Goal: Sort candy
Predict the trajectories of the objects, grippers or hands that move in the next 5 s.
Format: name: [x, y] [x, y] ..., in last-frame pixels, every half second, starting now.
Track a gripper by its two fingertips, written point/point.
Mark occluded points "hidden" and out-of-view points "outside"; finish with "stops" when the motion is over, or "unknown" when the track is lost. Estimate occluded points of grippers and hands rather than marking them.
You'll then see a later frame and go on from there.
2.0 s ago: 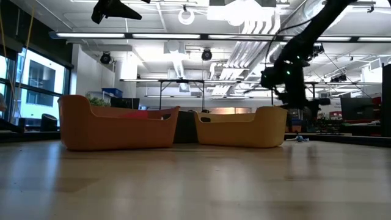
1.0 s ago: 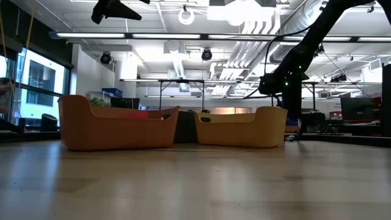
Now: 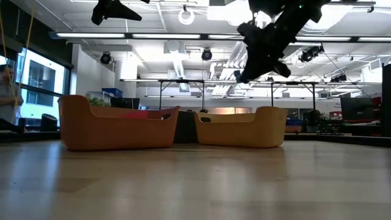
orange plastic basket: [116, 126] [116, 126] [116, 126] [119, 126] [123, 125] [126, 125] [113, 125] [101, 124] [91, 123] stops
yellow plastic basket: [242, 128] [242, 128] [242, 128] [242, 128] [242, 128] [242, 128] [242, 128] [242, 128] [242, 128] [246, 128] [264, 128]
robot's left gripper: [142, 18]/[150, 3] [135, 27]/[142, 10] [25, 87]/[25, 87] [43, 138]/[43, 138] [101, 106]/[101, 106] [86, 76]/[87, 76] [72, 115]/[72, 115] [56, 119]/[56, 119] [57, 105]/[57, 105] [68, 93]/[68, 93] [68, 93]/[68, 93]
robot's right gripper: [242, 82]/[243, 83] [237, 76]/[246, 84] [237, 76]/[246, 85] [225, 56]/[231, 70] [190, 97]/[201, 110] [186, 124]/[190, 127] [166, 127]/[166, 128] [148, 121]/[148, 121] [160, 97]/[160, 97] [173, 117]/[173, 117] [199, 131]/[199, 131]

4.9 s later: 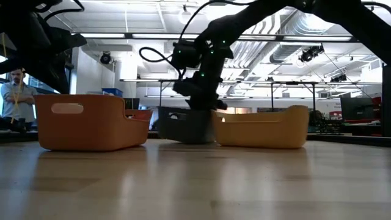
yellow plastic basket: [262, 128] [269, 129] [277, 129] [278, 129] [278, 129] [278, 129] [281, 129] [285, 129] [289, 128] [289, 128] [273, 126]
robot's right gripper: [195, 130]/[195, 130] [192, 131]/[192, 131] [191, 130]/[191, 130] [200, 122]/[200, 122] [210, 79]/[210, 79] [295, 103]/[295, 103] [326, 111]/[326, 111] [307, 94]/[307, 94] [293, 85]/[293, 85] [334, 119]/[334, 119] [317, 113]/[317, 113]

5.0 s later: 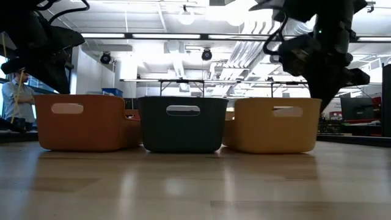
orange plastic basket: [90, 123] [87, 123] [87, 123] [97, 123] [114, 123] [124, 123] [133, 123] stops
dark green plastic basket: [183, 124] [170, 125] [170, 125] [181, 125] [200, 125] [211, 125] [221, 125] stops
yellow plastic basket: [273, 126] [261, 125] [261, 125] [269, 125] [285, 125] [295, 125] [305, 125] stops
robot's left gripper: [68, 94]/[68, 94] [79, 89]/[79, 89] [61, 101]/[61, 101] [63, 119]/[63, 119] [99, 126]/[99, 126] [110, 93]/[110, 93] outside [119, 30]/[119, 30] [113, 52]/[113, 52] [110, 66]/[110, 66] [111, 66]/[110, 66]
robot's right gripper: [317, 113]/[317, 113] [318, 107]/[318, 107] [309, 100]/[309, 100] [315, 102]/[315, 102] [326, 105]/[326, 105] [345, 88]/[345, 88] [329, 72]/[329, 72] [329, 71]/[329, 71] [340, 80]/[340, 80] [307, 39]/[307, 39] [319, 32]/[319, 32]

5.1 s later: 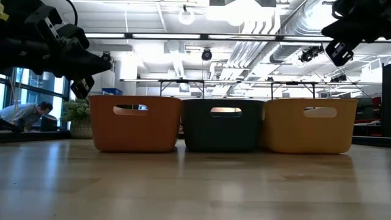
robot's left gripper: [111, 66]/[110, 66] [111, 66]/[111, 66] [111, 66]/[111, 66] [111, 66]/[111, 66] [98, 77]/[98, 77] [100, 56]/[100, 56] [97, 52]/[97, 52] stops
robot's right gripper: [323, 33]/[323, 33] [334, 22]/[334, 22] [320, 10]/[320, 10] [317, 55]/[317, 55] [318, 48]/[318, 48] stops

